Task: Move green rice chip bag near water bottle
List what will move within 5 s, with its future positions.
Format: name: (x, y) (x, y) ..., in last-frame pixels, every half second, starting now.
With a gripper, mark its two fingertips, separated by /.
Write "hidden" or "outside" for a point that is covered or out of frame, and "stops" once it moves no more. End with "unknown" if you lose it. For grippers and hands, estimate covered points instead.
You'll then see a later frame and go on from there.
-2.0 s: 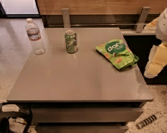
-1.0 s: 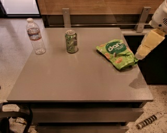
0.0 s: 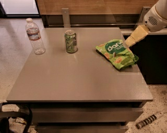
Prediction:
green rice chip bag: (117, 54) (117, 54) (117, 54) (117, 54) (117, 54) (119, 53) (121, 51) (121, 51) (122, 51) (127, 48) (133, 43)
robot gripper: (125, 46)/(145, 25) (119, 51)/(138, 31) (112, 55)/(131, 38) (112, 56)/(130, 39) (109, 59)/(125, 45) (111, 59)/(122, 48) (113, 58)/(118, 53) (113, 58)/(118, 53) (114, 58)/(118, 53) (119, 55)/(123, 51) (124, 51)/(128, 46)

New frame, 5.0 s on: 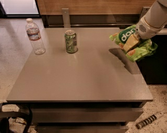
green rice chip bag: (133, 43) (134, 41) (125, 40) (111, 40) (97, 39) (83, 43) (72, 47) (67, 47) (55, 45) (46, 46) (39, 48)
robot gripper: (124, 51)/(128, 46) (124, 50)/(127, 46) (115, 50)/(119, 46) (102, 51)/(106, 46) (89, 52)/(93, 47) (77, 56)/(81, 52) (68, 61)/(71, 56) (64, 60)/(68, 55) (53, 58)/(57, 54) (46, 59)/(49, 55) (40, 62)/(43, 57)

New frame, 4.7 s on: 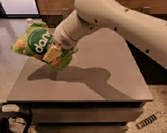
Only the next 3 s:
green rice chip bag: (44, 46) (37, 50) (33, 51) (32, 51) (32, 51) (33, 54) (37, 64)
robot gripper: (44, 60)/(47, 55) (37, 62)/(41, 58) (34, 64)/(38, 59) (33, 64)/(37, 60) (33, 64)/(37, 59) (33, 67)/(37, 57) (34, 74)/(39, 50)

